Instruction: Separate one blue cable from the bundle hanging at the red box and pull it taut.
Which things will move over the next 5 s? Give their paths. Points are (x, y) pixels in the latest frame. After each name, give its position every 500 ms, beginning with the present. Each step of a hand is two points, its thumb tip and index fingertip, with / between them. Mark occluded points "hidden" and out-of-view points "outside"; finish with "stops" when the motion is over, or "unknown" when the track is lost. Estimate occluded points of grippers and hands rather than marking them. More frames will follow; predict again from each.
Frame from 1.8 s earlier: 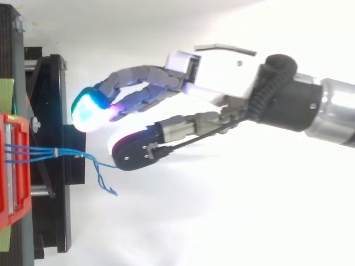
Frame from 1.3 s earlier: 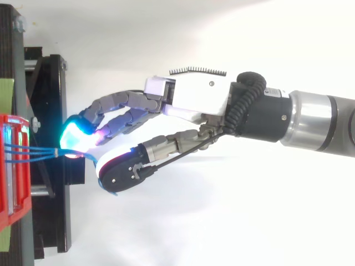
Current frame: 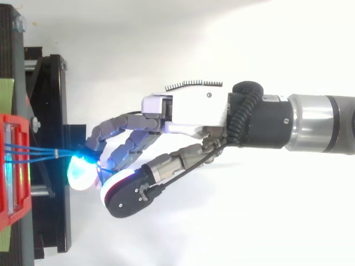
blue cable: (68, 153) (76, 153) (87, 157) (102, 176) (108, 182) (114, 182) (117, 181) (117, 180) (118, 170) (121, 148) (125, 128)
blue cable: (71, 154) (84, 159) (95, 167) (97, 179) (100, 183) (104, 182) (108, 180) (107, 179) (108, 169) (113, 146) (118, 126)
blue cable: (69, 156) (81, 160) (92, 166) (95, 180) (99, 187) (105, 186) (110, 185) (109, 183) (110, 173) (113, 151) (115, 131)
five-fingered robot hand: (105, 204)/(80, 187) (108, 199)/(79, 184) (108, 194)/(77, 184) (103, 198)/(74, 198) (98, 208)/(79, 208) (94, 202)/(81, 208) (91, 197)/(81, 207) (92, 200)/(84, 205) (91, 191)/(86, 195) (87, 167)/(87, 173) (86, 153)/(88, 153)

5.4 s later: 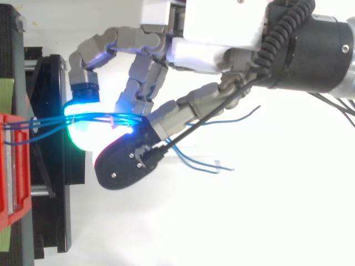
blue cable: (133, 116) (126, 129) (114, 135) (107, 139) (109, 132) (106, 124) (103, 135) (104, 147) (111, 162) (110, 164) (106, 158)
blue cable: (122, 116) (117, 128) (111, 135) (106, 139) (104, 131) (107, 125) (114, 135) (114, 148) (106, 164) (101, 165) (100, 158)
blue cable: (114, 121) (113, 133) (109, 140) (106, 144) (105, 138) (101, 131) (98, 141) (97, 153) (97, 171) (97, 175) (96, 169)
five-fingered robot hand: (97, 173)/(86, 148) (85, 162)/(87, 157) (102, 177)/(98, 164) (109, 178)/(106, 167) (94, 151)/(101, 153) (90, 145)/(96, 139) (91, 159)/(95, 147) (94, 176)/(97, 158) (101, 197)/(102, 174) (102, 199)/(105, 176) (100, 192)/(106, 172)

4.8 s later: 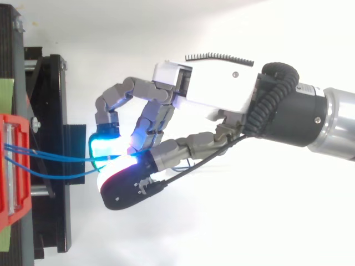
blue cable: (106, 159) (105, 156) (108, 150) (106, 149) (105, 148) (105, 147) (107, 147) (113, 149) (106, 152) stops
blue cable: (100, 160) (101, 156) (105, 151) (104, 151) (102, 151) (100, 150) (103, 150) (103, 152) (99, 156) stops
blue cable: (95, 171) (98, 167) (97, 160) (98, 159) (99, 158) (95, 160) (97, 158) (99, 163) (93, 169) (90, 185) (89, 184)
five-fingered robot hand: (100, 194)/(105, 173) (99, 190)/(108, 171) (98, 192)/(103, 168) (92, 181)/(102, 166) (89, 174)/(102, 165) (93, 183)/(101, 165) (97, 190)/(102, 167) (90, 170)/(103, 168) (92, 178)/(103, 169) (100, 192)/(104, 169) (97, 184)/(104, 169)

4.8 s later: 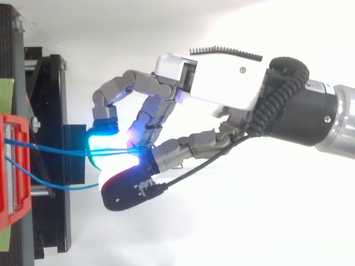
blue cable: (106, 150) (110, 151) (111, 150) (112, 151) (110, 153) (109, 153) (113, 151) (112, 143) (111, 141) (115, 145) (116, 155)
blue cable: (99, 154) (99, 154) (97, 157) (97, 163) (97, 171) (100, 177) (104, 168) (105, 155) (105, 150) (103, 155) (100, 167)
blue cable: (89, 187) (90, 180) (88, 181) (87, 185) (86, 193) (87, 198) (89, 194) (89, 187) (88, 185) (87, 186) (83, 192)
five-fingered robot hand: (101, 194)/(104, 170) (90, 167)/(103, 169) (92, 173)/(101, 168) (94, 181)/(100, 169) (102, 189)/(105, 172) (113, 196)/(113, 173) (128, 205)/(122, 172) (122, 197)/(122, 163) (112, 178)/(121, 161) (109, 185)/(118, 164) (107, 197)/(116, 174)

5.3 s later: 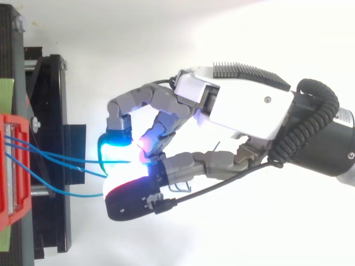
blue cable: (115, 162) (113, 168) (113, 170) (110, 168) (108, 165) (106, 169) (103, 169) (100, 168) (100, 168) (100, 169) (104, 175)
blue cable: (98, 175) (97, 175) (93, 180) (90, 179) (87, 175) (85, 179) (83, 184) (76, 183) (65, 181) (63, 181) (63, 183)
blue cable: (81, 196) (53, 218) (55, 215) (57, 218) (56, 218) (56, 218) (56, 219) (55, 220) (54, 220) stops
five-fingered robot hand: (105, 203)/(115, 181) (112, 204)/(121, 186) (116, 211)/(121, 187) (119, 216)/(117, 185) (117, 211)/(115, 182) (120, 213)/(115, 185) (114, 208)/(113, 186) (110, 198)/(115, 185) (109, 195)/(117, 184) (107, 189)/(117, 184) (109, 193)/(119, 185)

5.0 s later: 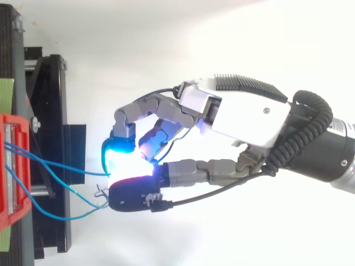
blue cable: (104, 175) (105, 175) (105, 177) (101, 181) (103, 181) (106, 181) (109, 180) (111, 182) (113, 183) (115, 185) (119, 186)
blue cable: (63, 183) (63, 185) (63, 187) (63, 192) stops
five-fingered robot hand: (109, 193)/(119, 185) (109, 194)/(119, 186) (109, 196)/(117, 188) (111, 202)/(113, 189) (112, 202)/(114, 190) (112, 202)/(117, 190) (113, 201)/(120, 190) (113, 202)/(121, 190) (114, 203)/(122, 191) (115, 205)/(123, 192) (115, 207)/(123, 193)

